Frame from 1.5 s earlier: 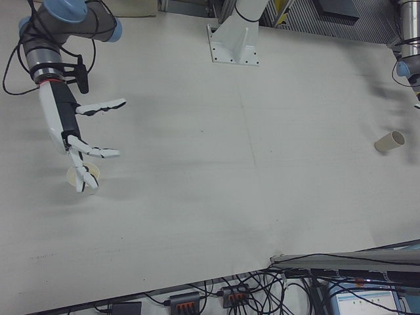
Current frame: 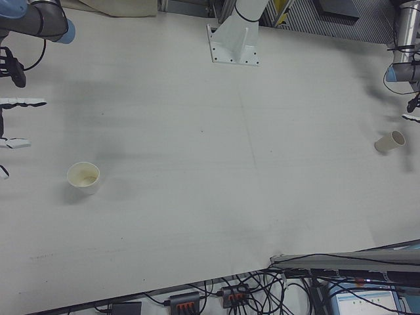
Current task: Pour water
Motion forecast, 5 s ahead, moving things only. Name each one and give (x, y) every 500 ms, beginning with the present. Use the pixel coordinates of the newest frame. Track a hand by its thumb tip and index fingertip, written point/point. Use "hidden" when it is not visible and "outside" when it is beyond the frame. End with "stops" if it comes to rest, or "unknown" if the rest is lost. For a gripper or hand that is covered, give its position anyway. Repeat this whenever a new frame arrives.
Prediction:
white paper cup stack: (84, 179) (84, 179) (84, 179) (84, 179) (84, 179) (84, 179) (84, 179) (84, 179) (84, 179) (92, 175) (101, 170)
left robot hand: (46, 102)/(30, 143) (46, 102)/(29, 145) (46, 101)/(28, 147) (44, 100)/(25, 147) (42, 98)/(22, 146) (39, 97)/(19, 146) (38, 98)/(17, 147) (40, 118)/(21, 163) (42, 137)/(25, 178) (70, 148)/(58, 180) (101, 157)/(93, 181)
right robot hand: (402, 116)/(419, 147) (400, 118)/(419, 151) (395, 120)/(419, 156) (386, 121)/(416, 161) (383, 126)/(408, 156) (381, 132)/(398, 151) (379, 136)/(391, 146) (381, 135)/(394, 145) (384, 133)/(396, 145) stops

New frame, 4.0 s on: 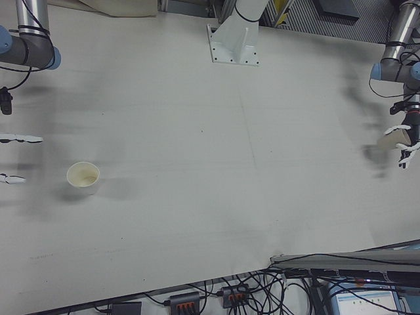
white paper cup stack: (84, 179) (93, 174) (102, 170) (118, 159) (151, 134) (184, 110) (222, 93) (268, 88) (314, 83) (247, 84) (143, 111)
beige paper cup: (394, 140) (394, 140) (395, 140) (389, 138) (370, 132) (350, 126) (335, 122) (326, 120) (318, 119) (329, 118) (355, 120)
left robot hand: (43, 139)/(26, 180) (73, 148)/(61, 180) (104, 158)/(97, 181) (134, 159)/(131, 175) (166, 141)/(164, 156) (198, 123)/(196, 137) (234, 109)/(234, 122) (277, 101)/(280, 114) (321, 93)/(326, 107) (257, 96)/(258, 107) (159, 118)/(157, 129)
right robot hand: (384, 133)/(396, 145) (385, 133)/(397, 145) (386, 134)/(398, 146) (381, 132)/(392, 144) (361, 125)/(369, 137) (341, 118)/(347, 130) (326, 113)/(331, 125) (319, 111)/(324, 123) (312, 109)/(317, 122) (322, 109)/(326, 121) (347, 111)/(352, 123)

